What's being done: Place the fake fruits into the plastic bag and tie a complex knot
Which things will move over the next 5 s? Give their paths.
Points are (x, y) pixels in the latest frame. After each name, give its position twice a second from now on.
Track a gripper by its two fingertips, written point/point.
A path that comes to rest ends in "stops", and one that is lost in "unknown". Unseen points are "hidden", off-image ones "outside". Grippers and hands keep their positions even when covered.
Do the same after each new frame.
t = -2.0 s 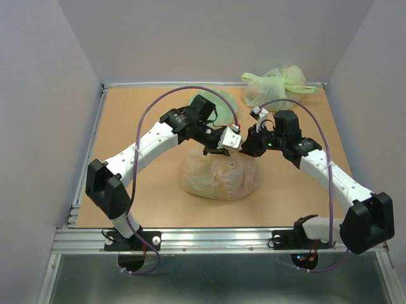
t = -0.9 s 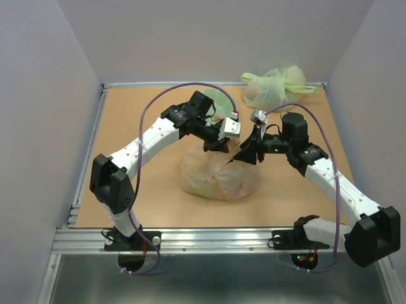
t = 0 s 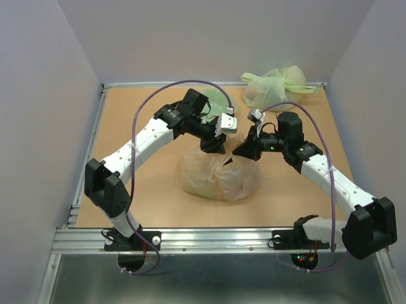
robot's left gripper: (226, 145)/(225, 153) (230, 146)/(230, 148) (232, 140)/(231, 152) (227, 144)/(225, 159) (232, 144)/(232, 144) (235, 139)/(234, 150) (208, 97)/(214, 115) (215, 112)/(218, 126) (217, 124)/(217, 125) (217, 147)/(217, 147) (231, 165)/(231, 165)

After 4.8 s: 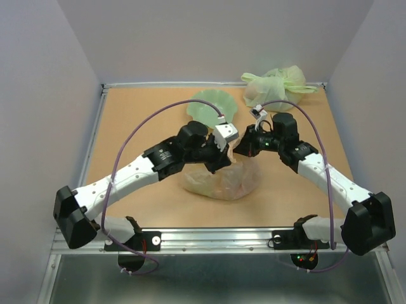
translucent orange plastic bag: (221, 174) (225, 170) (229, 167) (232, 168) (233, 168) (234, 167) (234, 167) (233, 168) (228, 168) stops
robot's left gripper: (230, 162)/(230, 162) (228, 157)/(228, 157) (233, 156)/(233, 156) (239, 157)/(239, 157) stops
robot's right gripper: (230, 149)/(230, 149) (232, 150)/(232, 150) (227, 155)/(227, 155) (231, 156)/(236, 152) (259, 143)/(266, 141) (256, 142)/(267, 139) (277, 119)/(287, 119) (245, 158)/(251, 159) (222, 163)/(229, 164) (240, 159)/(249, 158) (241, 159)/(245, 157)

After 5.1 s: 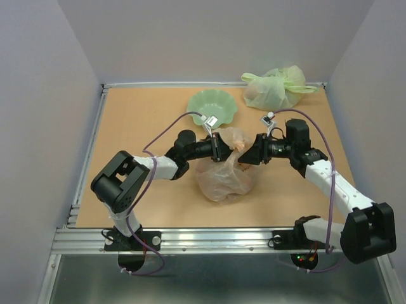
robot's left gripper: (241, 154)/(241, 154) (241, 153)/(241, 153) (245, 154)/(245, 154) (246, 154)/(246, 154) (246, 154)/(246, 154) (245, 153)/(245, 153) (248, 154)/(248, 154) (251, 158)/(251, 158) stops
robot's right gripper: (238, 159)/(241, 158) (233, 157)/(233, 157) (225, 158)/(225, 158) (245, 148)/(248, 146) (247, 150)/(250, 148) (244, 155)/(244, 155) (241, 157)/(241, 157) (253, 149)/(254, 149) (254, 152)/(257, 150) (247, 156)/(252, 154) (238, 154)/(243, 152)

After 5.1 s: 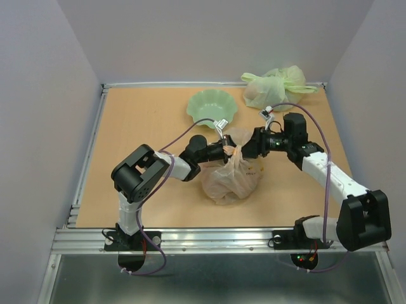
robot's left gripper: (254, 158)/(254, 158) (249, 149)/(249, 149) (249, 149)/(249, 149) (249, 145)/(249, 145) (249, 156)/(249, 156) (249, 157)/(249, 157) (251, 158)/(251, 158) (251, 158)/(251, 158) (253, 160)/(253, 160) (252, 160)/(252, 160) (237, 149)/(239, 151)
robot's right gripper: (235, 153)/(240, 151) (233, 148)/(237, 147) (229, 149)/(233, 147) (227, 146)/(231, 143) (240, 156)/(249, 150) (256, 155)/(259, 154) (253, 154)/(255, 154) (252, 154)/(254, 155) (250, 154)/(251, 155) stops

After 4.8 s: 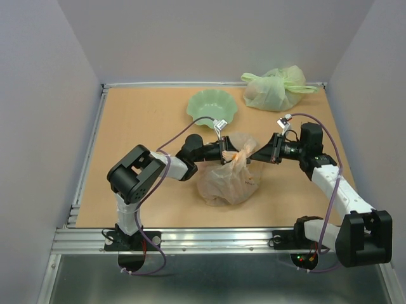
translucent orange plastic bag: (229, 170) (229, 170) (230, 170) (230, 169) (230, 166) (223, 162) (209, 160) (212, 162) (212, 163) (213, 159) (224, 156)
robot's left gripper: (249, 160)/(250, 160) (211, 133)/(215, 140) (221, 147)/(225, 162) (229, 157)/(229, 158) (204, 146)/(204, 146) (188, 149)/(188, 149) (168, 149)/(168, 149) (177, 152)/(181, 154) (177, 145)/(183, 153) (179, 148)/(179, 148) (197, 146)/(197, 146)
robot's right gripper: (250, 156)/(250, 156) (251, 156)/(251, 156) (253, 156)/(253, 156) (253, 158)/(253, 158) (262, 150)/(262, 150) (274, 155)/(274, 155) (292, 155)/(292, 155) (262, 155)/(273, 142) (239, 169)/(244, 154) (247, 155)/(247, 155) (266, 146)/(266, 146)

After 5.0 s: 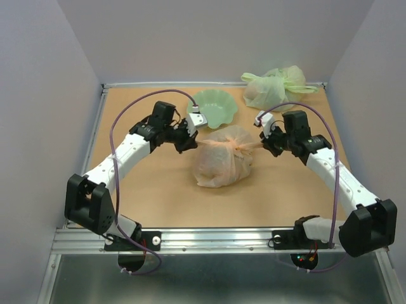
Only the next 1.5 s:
translucent orange plastic bag: (224, 156) (257, 136) (269, 126) (268, 125)
robot's left gripper: (197, 146)/(197, 146) (252, 108)/(252, 108) (249, 100)/(260, 112) (168, 66)/(187, 74)
robot's right gripper: (266, 146)/(266, 146) (303, 130)/(303, 130) (294, 137)/(311, 131) (284, 116)/(302, 112)

